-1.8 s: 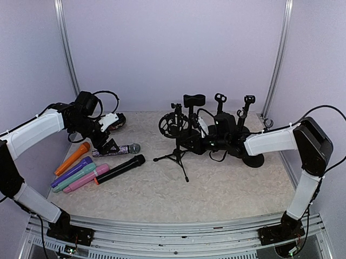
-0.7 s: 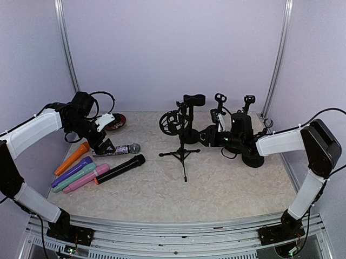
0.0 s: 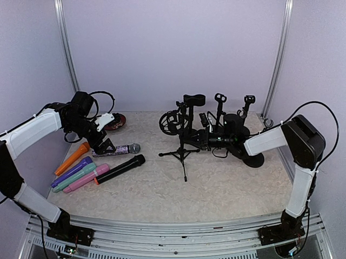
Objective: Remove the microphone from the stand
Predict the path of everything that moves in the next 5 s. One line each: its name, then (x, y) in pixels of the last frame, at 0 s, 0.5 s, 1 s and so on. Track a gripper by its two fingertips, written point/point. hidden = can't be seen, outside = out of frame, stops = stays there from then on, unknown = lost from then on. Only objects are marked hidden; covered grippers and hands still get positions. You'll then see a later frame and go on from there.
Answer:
robot's right gripper: (185, 139)/(186, 141) (184, 140)/(185, 141) (183, 141)/(185, 140) (182, 142)/(187, 138) (191, 134)/(201, 132) (185, 140)/(189, 145) (182, 140)/(184, 142) (181, 139)/(183, 141) (179, 141)/(182, 139) (179, 143)/(187, 137) (190, 130)/(201, 130)

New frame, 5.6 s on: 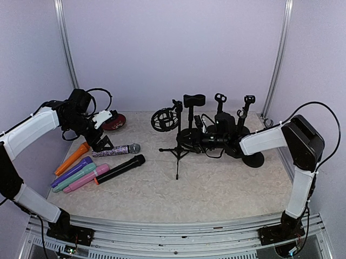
black tripod stand with shock mount: (172, 133) (171, 133) (171, 131) (165, 134) (175, 132) (175, 146) stops
robot's left gripper: (103, 133)/(112, 148) (103, 132)/(112, 148) (103, 130)/(112, 145) (103, 130)/(112, 145) (102, 130)/(112, 146) (102, 130)/(112, 145) (98, 130)/(109, 144) (95, 130)/(108, 143) (92, 129)/(105, 141) (83, 133)/(99, 142) (84, 140)/(102, 145)
robot's right gripper: (178, 139)/(181, 143) (178, 140)/(179, 142) (177, 140)/(180, 141) (175, 142)/(178, 140) (175, 148)/(190, 138) (188, 132)/(198, 133) (186, 151)/(196, 153) (175, 163)/(186, 164) (169, 161)/(182, 161) (197, 144)/(215, 142) (240, 146)/(261, 142)

